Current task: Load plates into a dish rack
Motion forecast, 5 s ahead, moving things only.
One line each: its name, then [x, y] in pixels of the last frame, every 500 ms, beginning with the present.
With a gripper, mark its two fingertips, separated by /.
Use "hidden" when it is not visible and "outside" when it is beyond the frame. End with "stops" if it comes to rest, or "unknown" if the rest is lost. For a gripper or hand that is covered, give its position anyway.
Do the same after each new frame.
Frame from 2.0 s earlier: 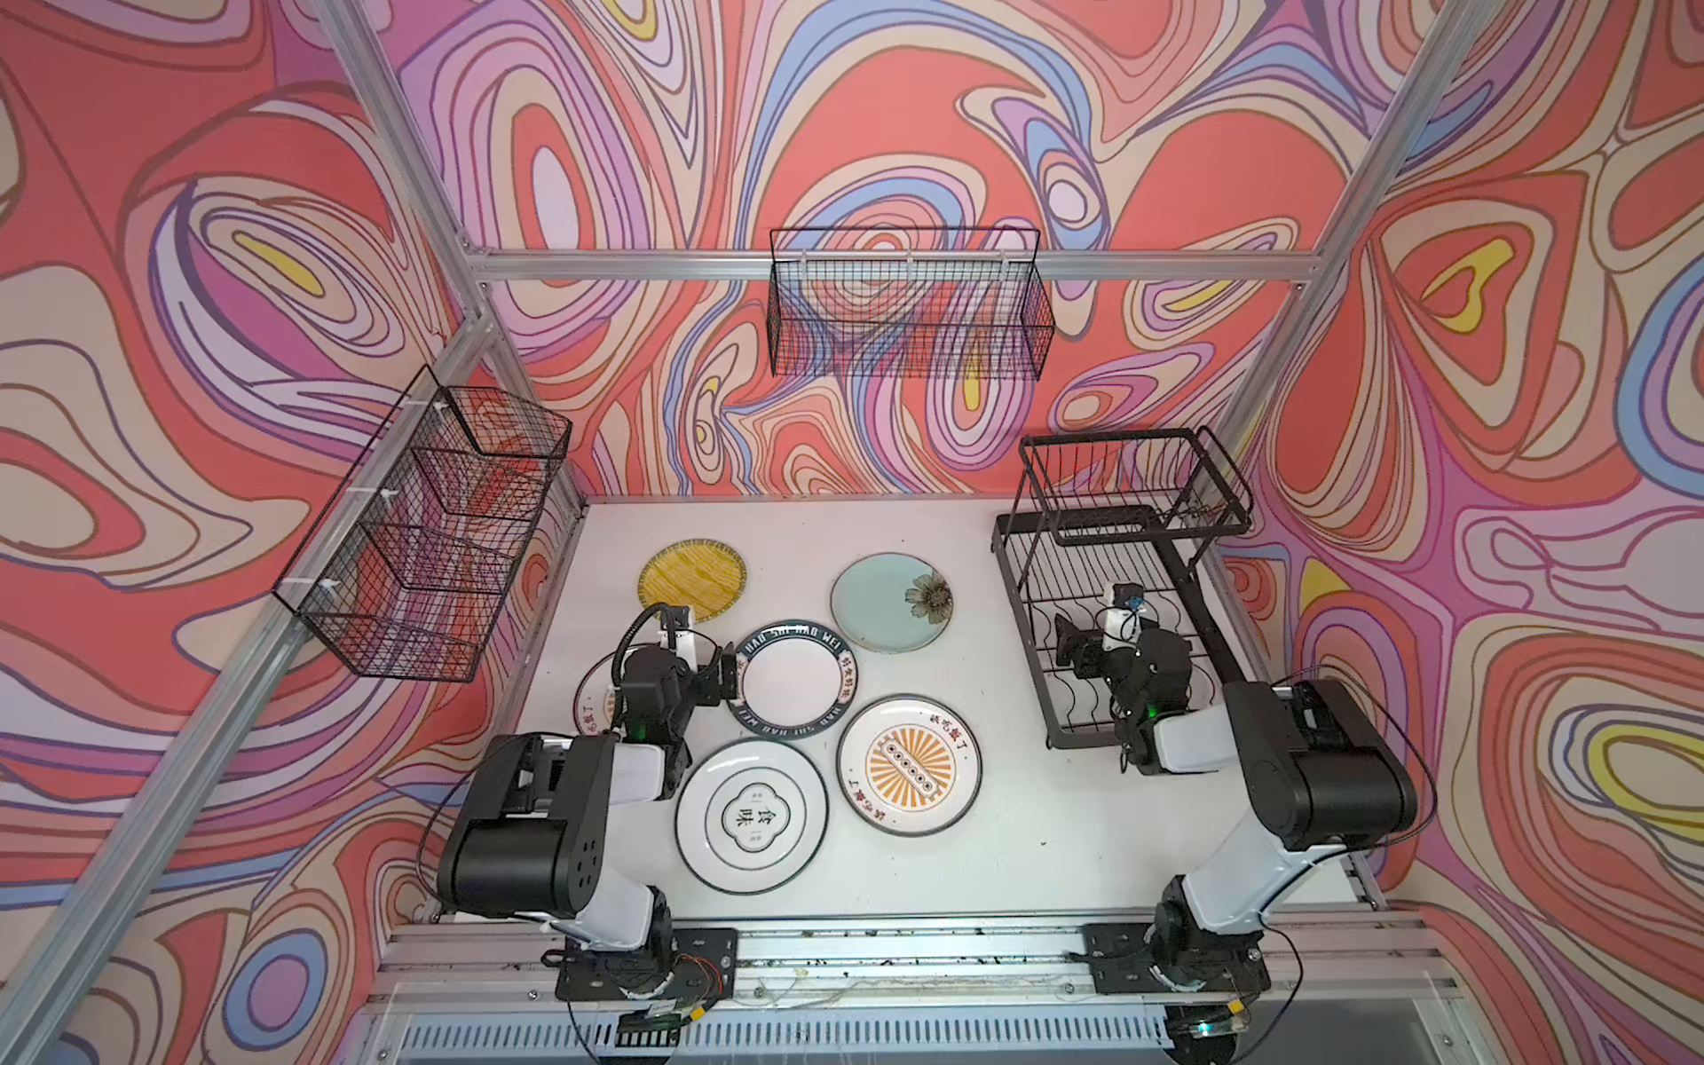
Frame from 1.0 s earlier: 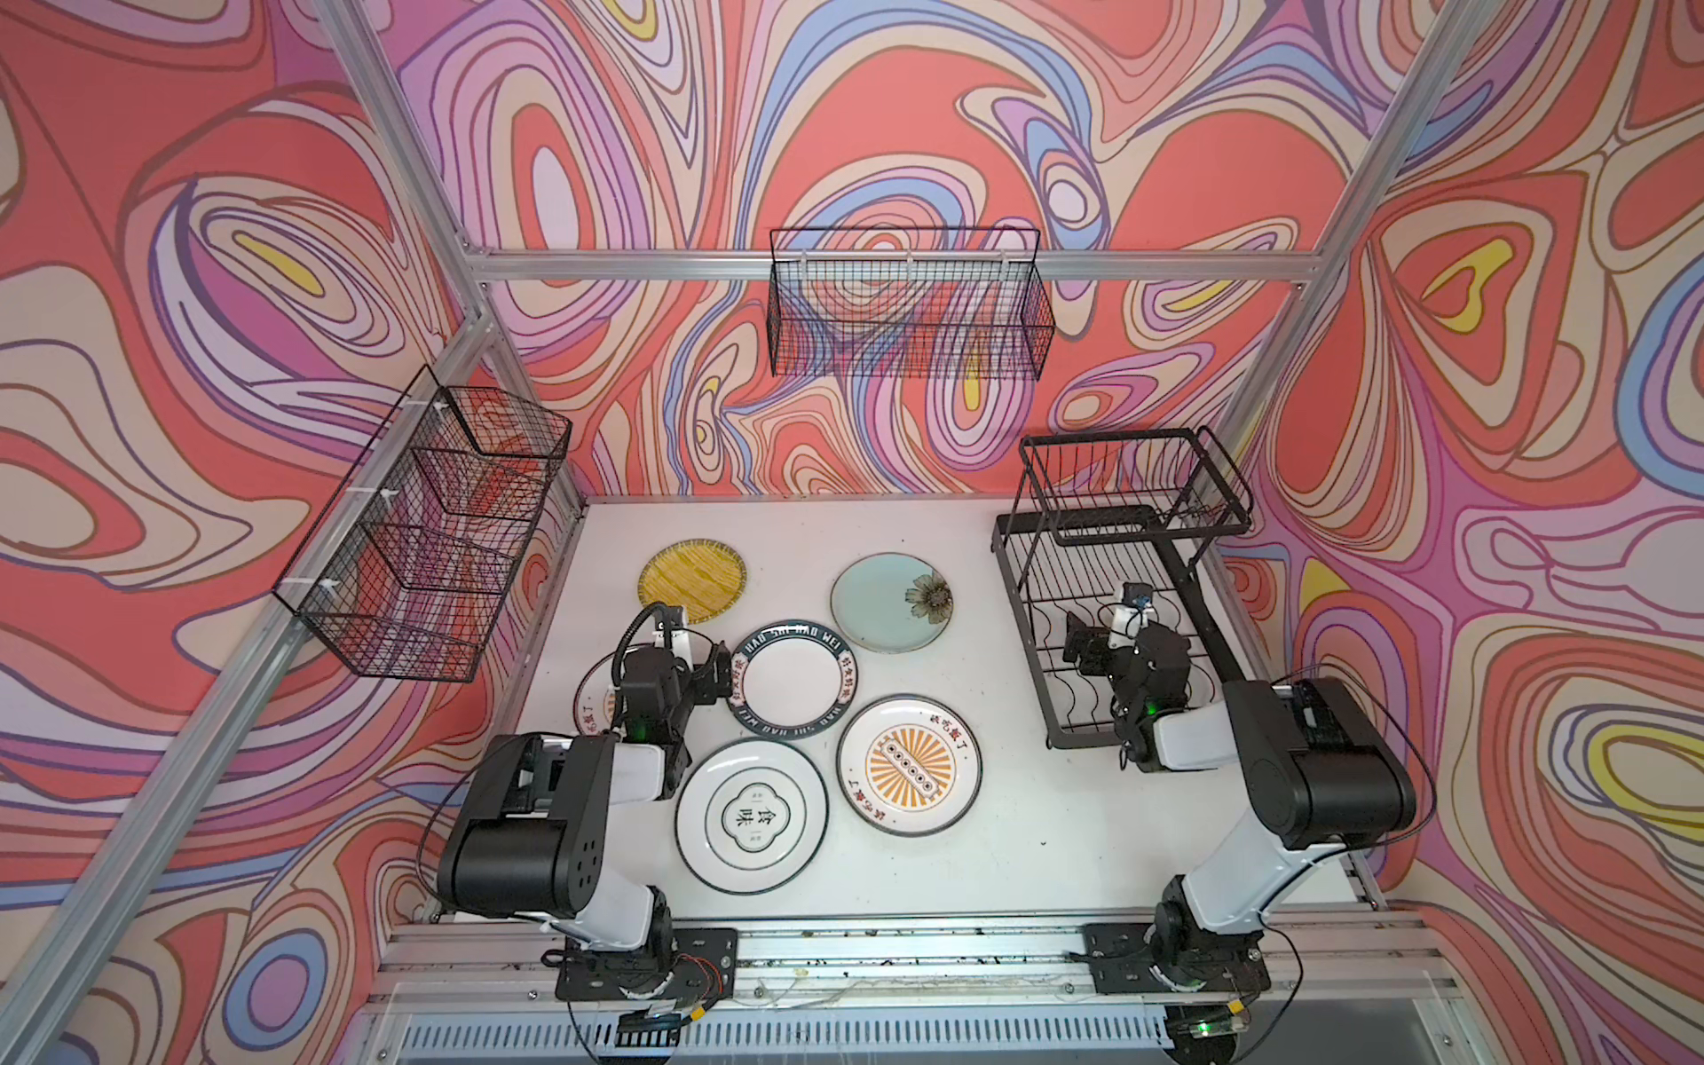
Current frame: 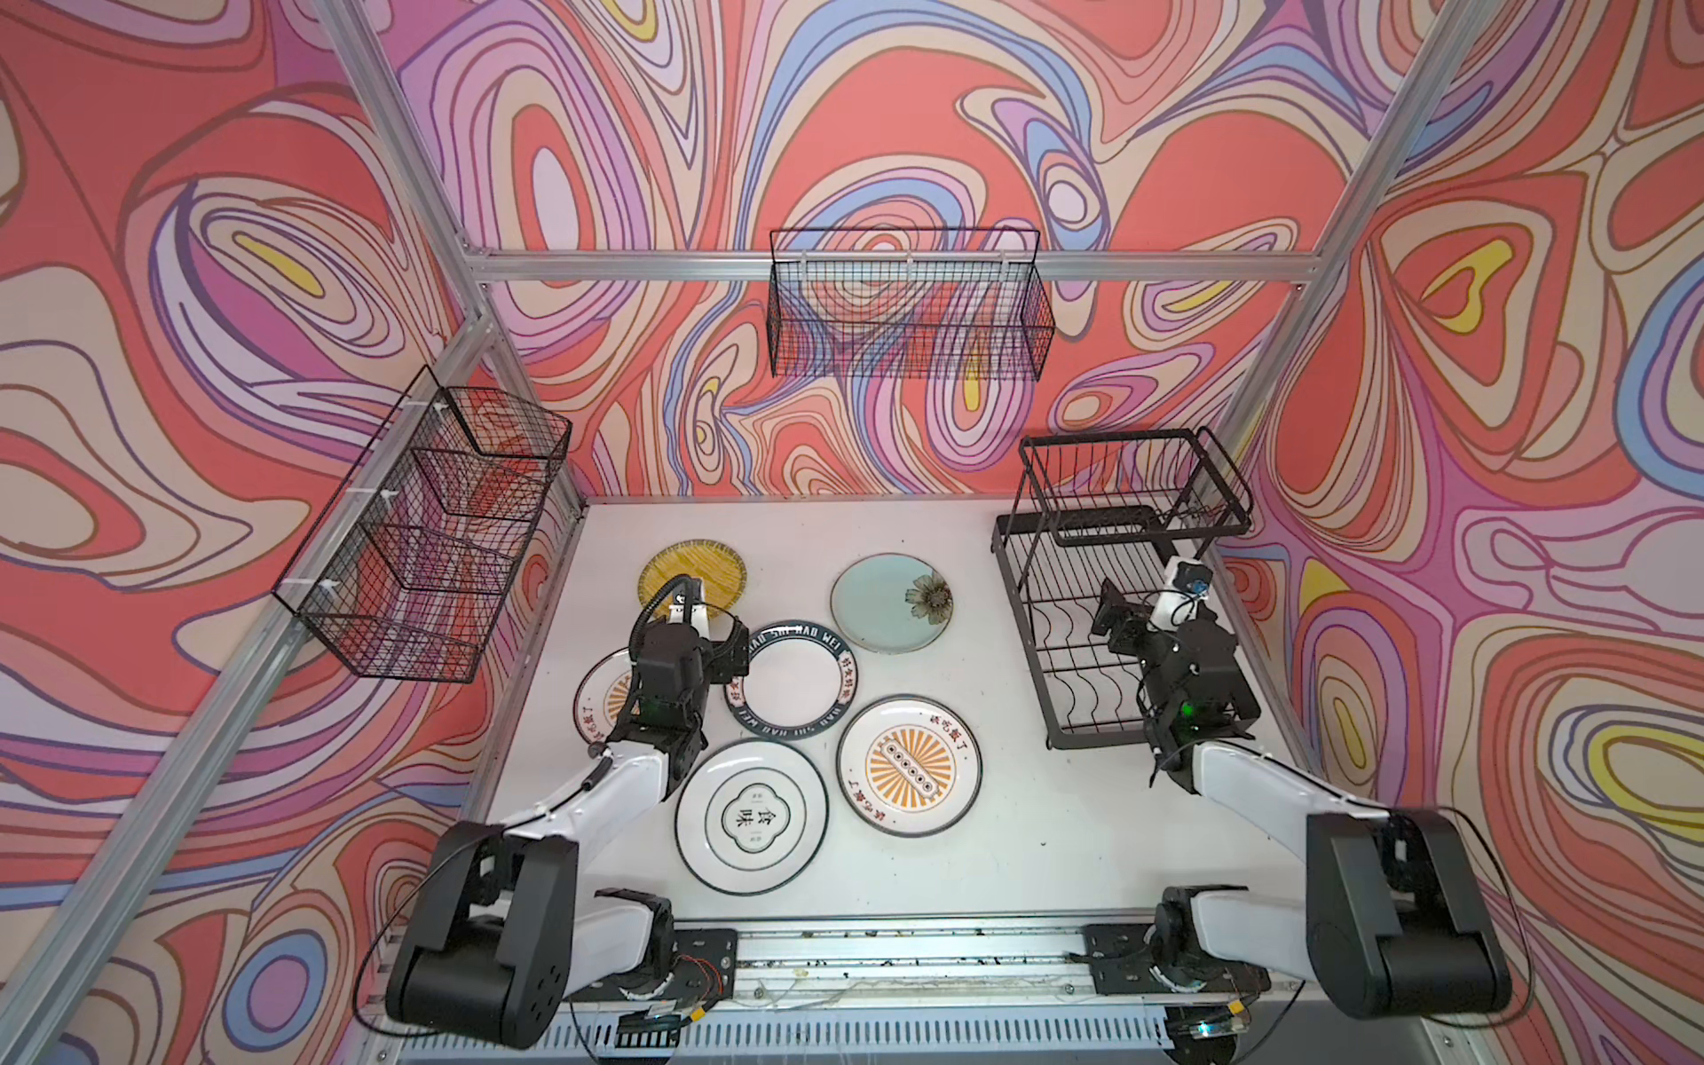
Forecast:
robot's left gripper: [667, 615]/[734, 617] [635, 573]/[709, 558] [714, 672]/[778, 657] [714, 713]/[777, 690] [712, 727]/[777, 704] [709, 734]/[775, 711] stops
robot's right gripper: [1106, 579]/[1171, 590] [1090, 575]/[1150, 591] [986, 647]/[1033, 650] [881, 694]/[924, 695] [847, 684]/[880, 688] [836, 688]/[864, 692] [831, 684]/[855, 688] [829, 682]/[847, 686] [829, 685]/[838, 687] stops

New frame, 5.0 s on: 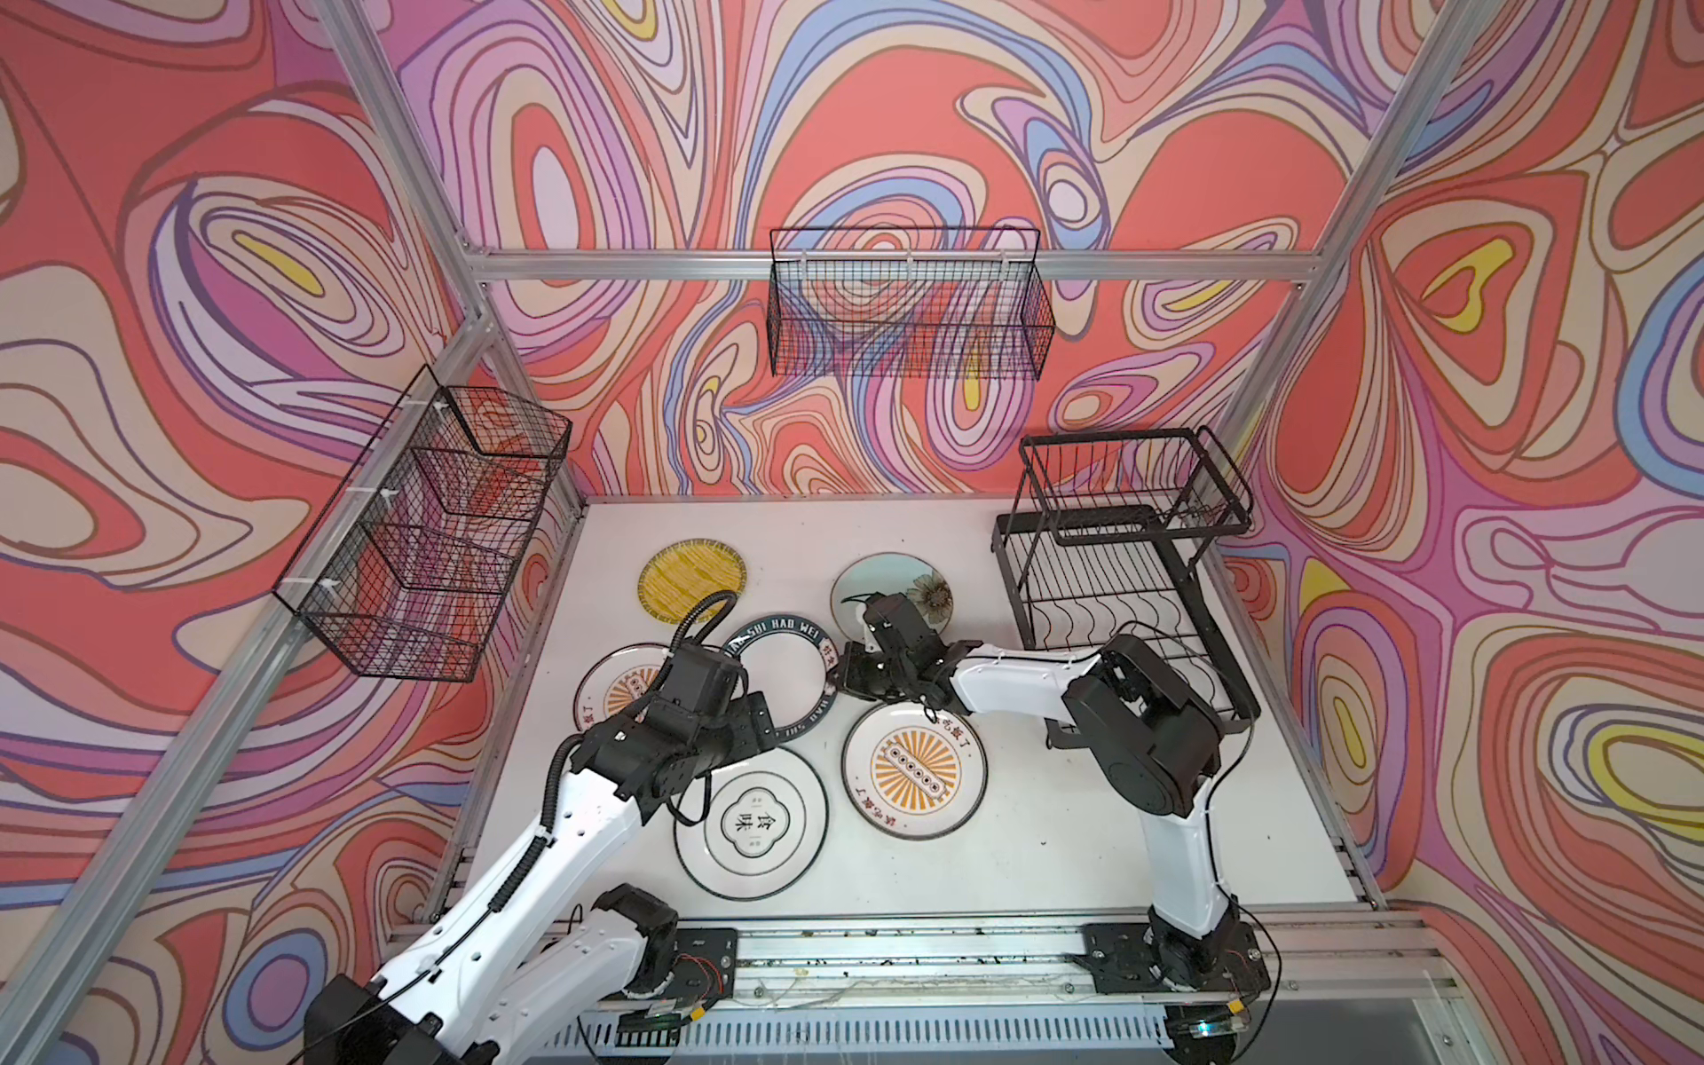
white plate with dark green lettered rim: [777, 676] [791, 679] [793, 658] [809, 633] [821, 652] [826, 650] [830, 642] [827, 642] [824, 642] [827, 635] [834, 629]
robot's left gripper: [708, 739]/[767, 718] [710, 742]/[769, 721] [726, 710]/[785, 693] [746, 684]/[805, 673] [760, 679]/[809, 667] [755, 674]/[801, 660] [738, 680]/[787, 665] [730, 687]/[776, 667] [758, 679]/[789, 664] [777, 668]/[788, 662] [785, 653]/[787, 651]
robot's right gripper: [829, 677]/[829, 677] [844, 677]/[845, 677] [849, 654]/[849, 655] [873, 632]/[874, 632] [881, 646]/[882, 647] [889, 646]/[890, 647] stops

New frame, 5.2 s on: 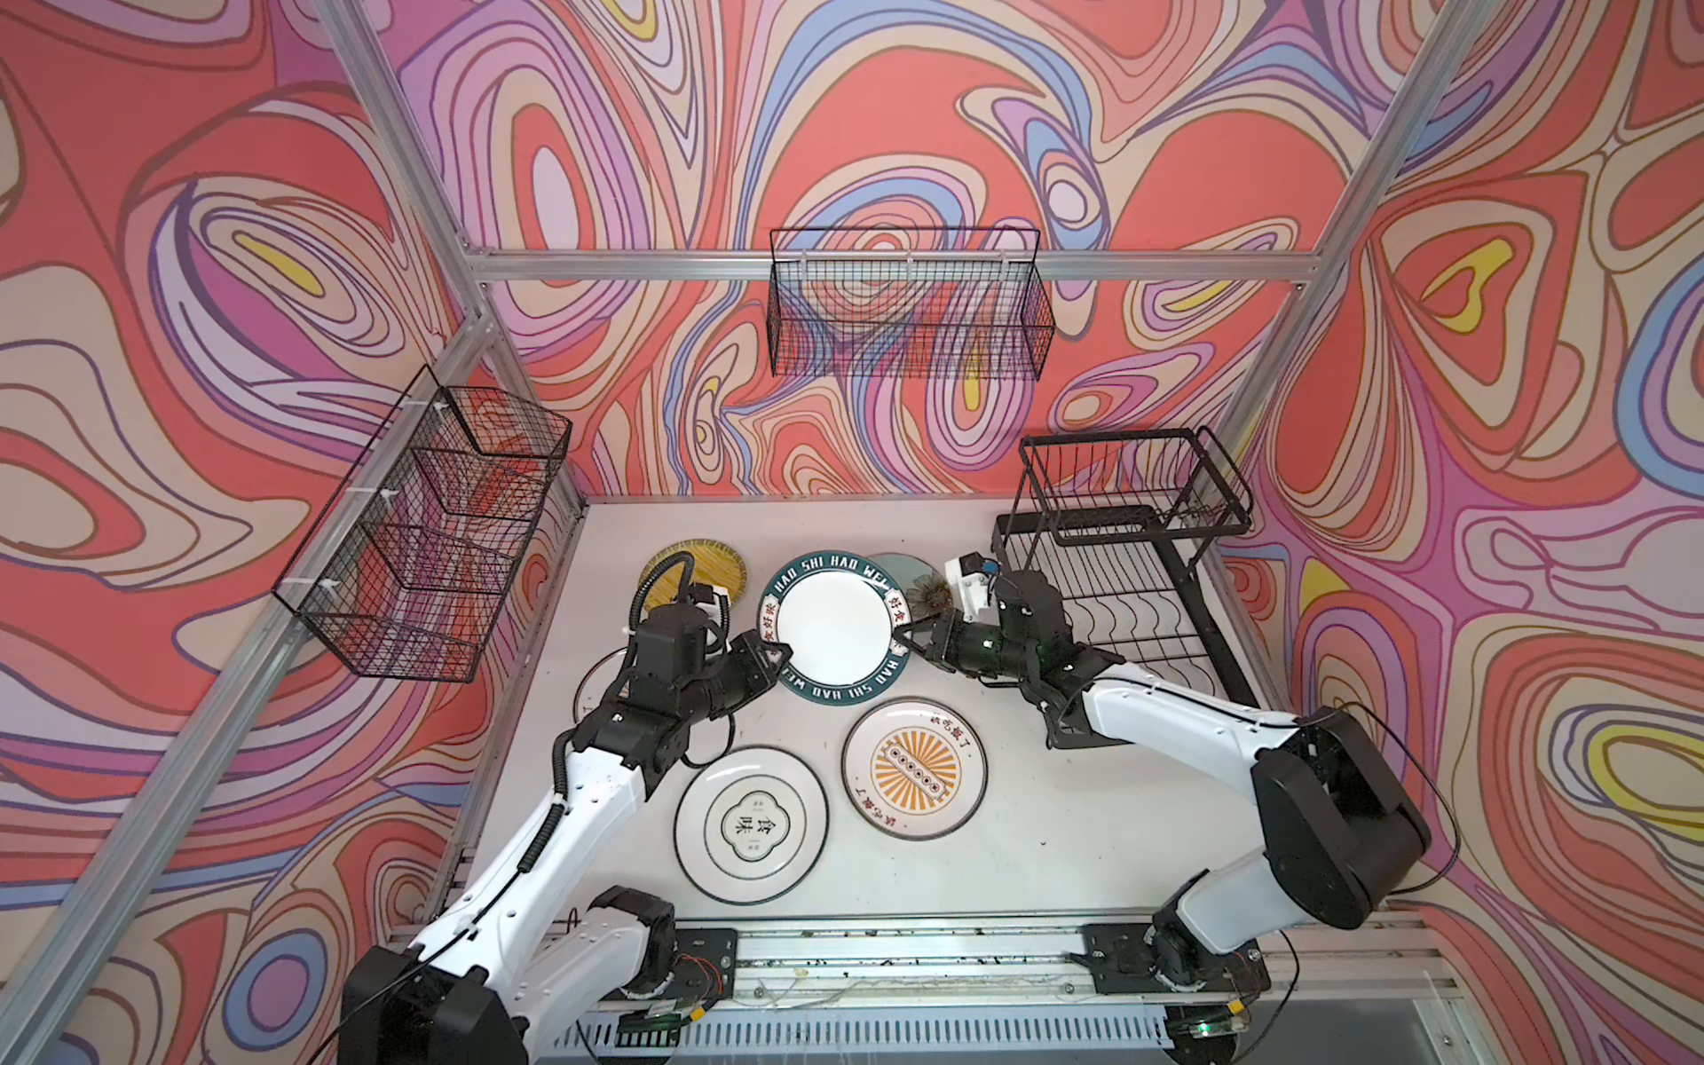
white plate with dark green lettered rim: [836, 628] [835, 628] [834, 628] [833, 622] [831, 618] [833, 618] [835, 622] [849, 615] [865, 604] [892, 521] [945, 445]
robot's left gripper: [787, 653]/[789, 652] [788, 654]/[789, 653] [787, 658]/[789, 657] [788, 652]/[789, 650] [789, 650]/[790, 649] [789, 648]/[791, 647] [790, 650]/[791, 649] [782, 659]/[798, 644] [762, 656]/[786, 641] [751, 665]/[780, 651] [727, 678]/[763, 666]
robot's right gripper: [894, 634]/[894, 634] [887, 631]/[897, 636] [880, 622]/[894, 628] [879, 618]/[889, 624] [877, 620]/[883, 624] [878, 623]/[878, 624] [878, 626]/[879, 626] [891, 630]/[892, 630] [908, 613]/[909, 613] [932, 531]/[933, 531] [996, 459]/[997, 459]

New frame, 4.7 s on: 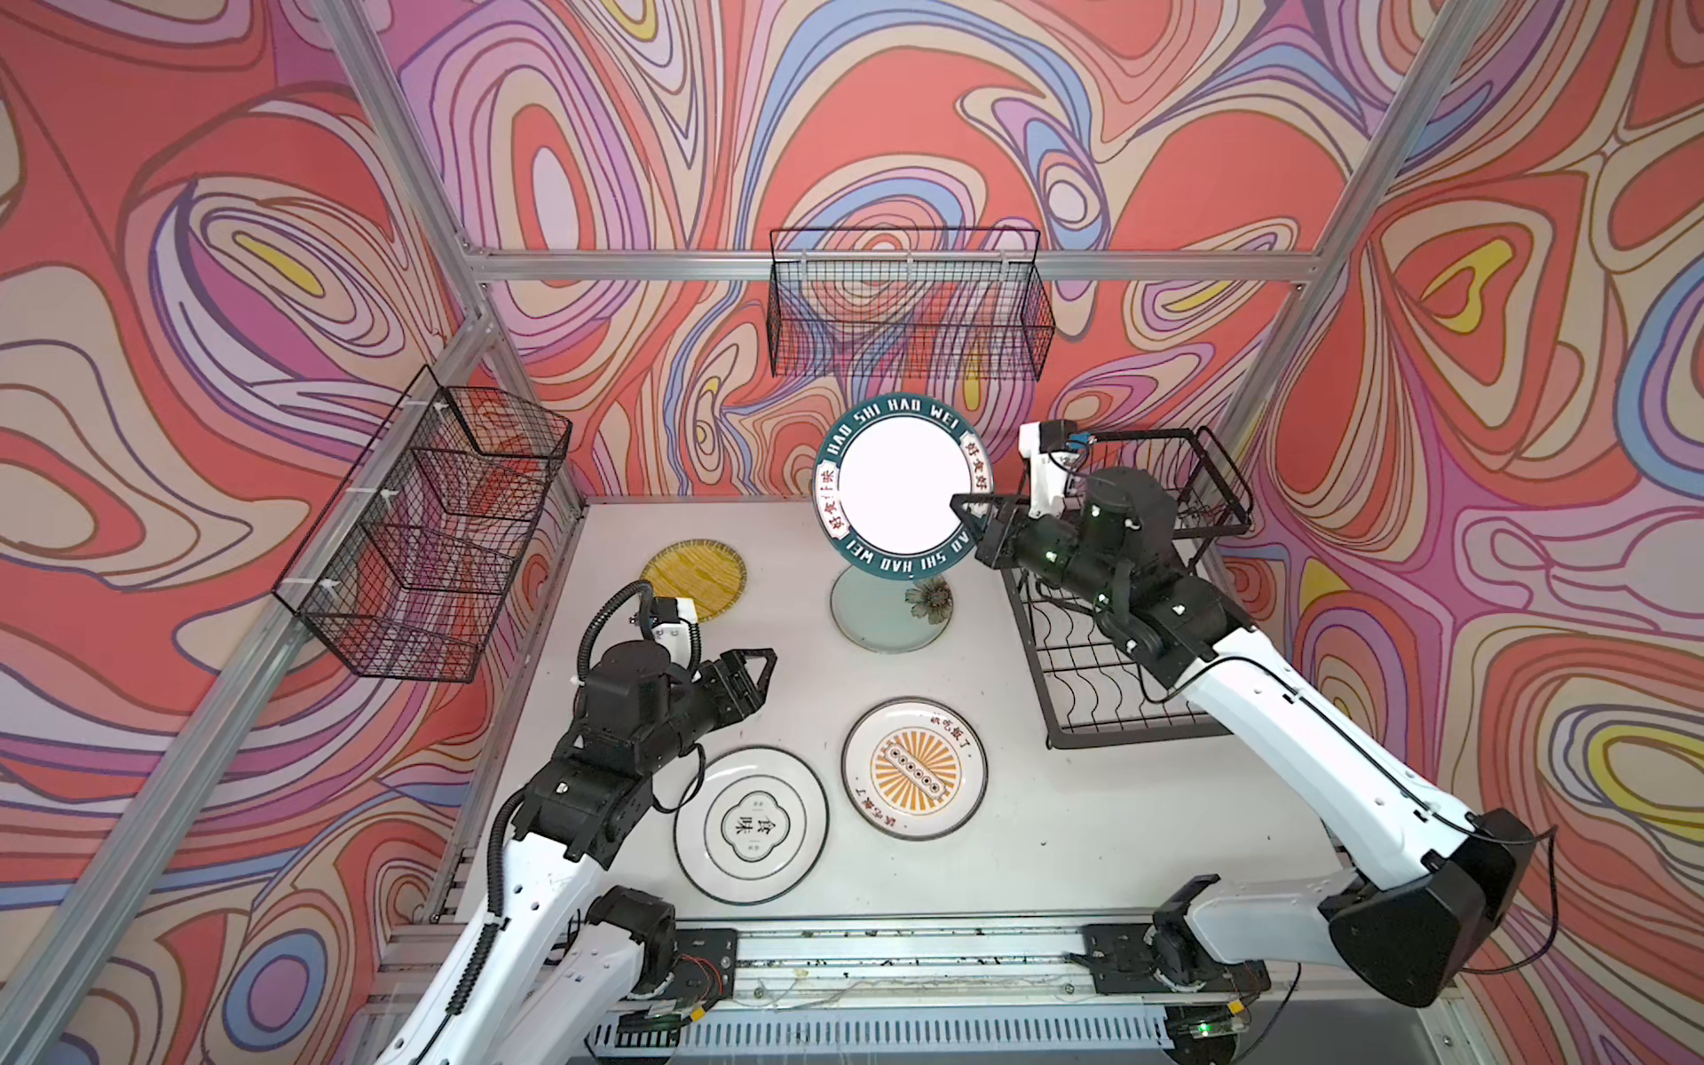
white plate with dark green lettered rim: [903, 487] [974, 416] [1062, 361] [1146, 335] [1205, 342] [1227, 370] [1227, 405] [1222, 415] [1233, 417] [1241, 427] [1232, 432]
robot's left gripper: [742, 667]/[773, 654] [728, 684]/[763, 672] [728, 681]/[763, 671] [720, 689]/[757, 683] stops
robot's right gripper: [955, 499]/[956, 499] [1026, 431]/[1027, 431] [1106, 384]/[1107, 384] [1200, 338]/[1202, 338] [1258, 366]/[1260, 367] [1271, 381]/[1273, 381] [1268, 411]/[1270, 411] [1262, 419]/[1264, 419] [1274, 421]/[1276, 421] [1283, 435]/[1285, 435] [1265, 439]/[1267, 439]

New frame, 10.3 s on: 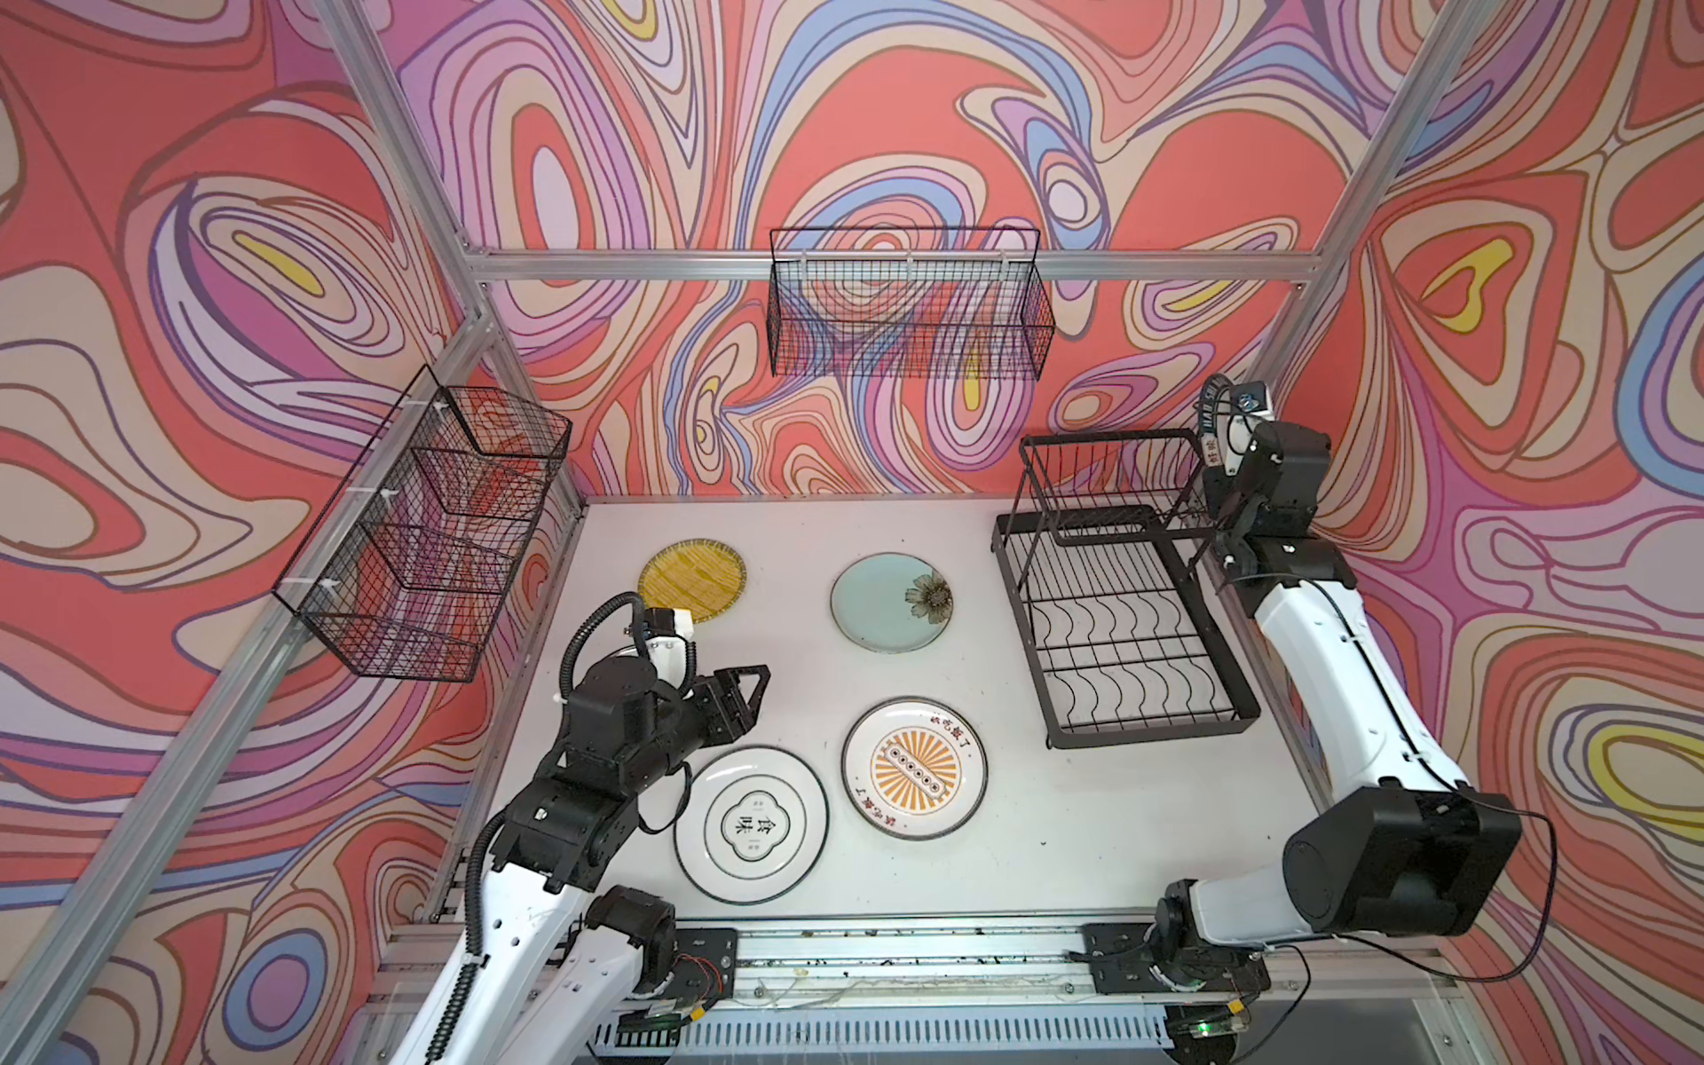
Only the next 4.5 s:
robot's right gripper: [1262, 456]/[1264, 456] [1246, 455]/[1248, 454] [1240, 454]/[1243, 454] [1240, 455]/[1241, 454] [1239, 455]/[1241, 455] [1232, 465]/[1245, 463] [1220, 482]/[1254, 480] [1232, 472]/[1281, 474] [1249, 467]/[1301, 476] [1258, 470]/[1309, 483]

